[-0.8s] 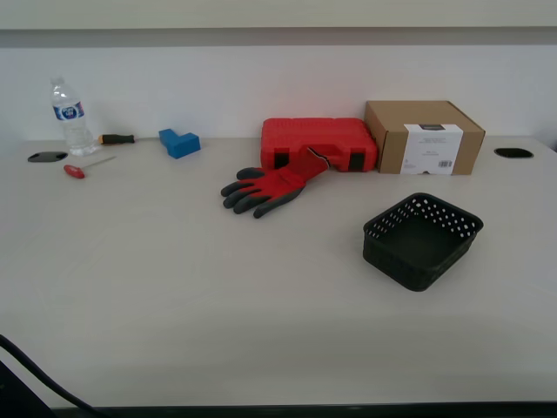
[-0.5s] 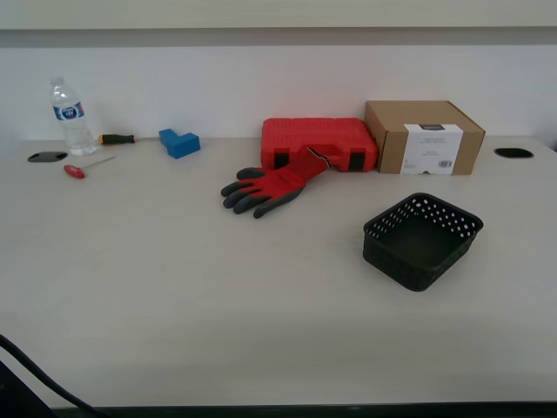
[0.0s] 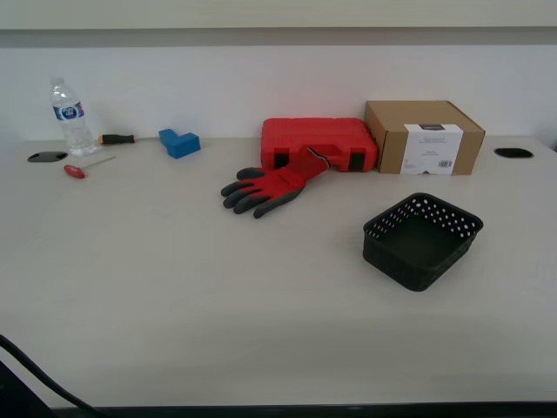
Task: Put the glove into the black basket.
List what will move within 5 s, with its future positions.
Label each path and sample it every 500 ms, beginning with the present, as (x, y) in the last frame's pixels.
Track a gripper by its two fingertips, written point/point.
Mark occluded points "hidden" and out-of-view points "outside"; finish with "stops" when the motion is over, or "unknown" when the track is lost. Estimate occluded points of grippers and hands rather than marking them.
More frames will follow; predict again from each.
robot's right gripper: outside outside outside outside (290, 81)/(290, 81) (281, 127)/(281, 127) (300, 151)/(306, 151) (306, 145)/(324, 143) (310, 156)/(328, 154) (313, 161)/(325, 160) (316, 164)/(322, 163)

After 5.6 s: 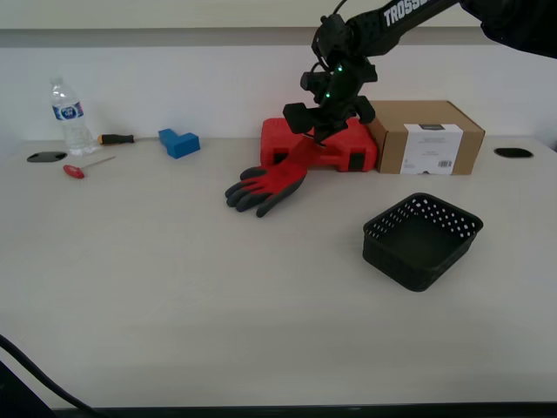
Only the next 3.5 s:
red and black work glove: (274, 179) (299, 136) (365, 98) (417, 164) (436, 200) (450, 221) (464, 219) (478, 219)
robot's right gripper: (315, 137)/(315, 137) (306, 72)/(306, 72) (382, 6)/(382, 6) (449, 90)/(449, 90) (433, 156)/(434, 156) (431, 157)/(441, 158) (415, 115)/(432, 116) (413, 110)/(430, 111)

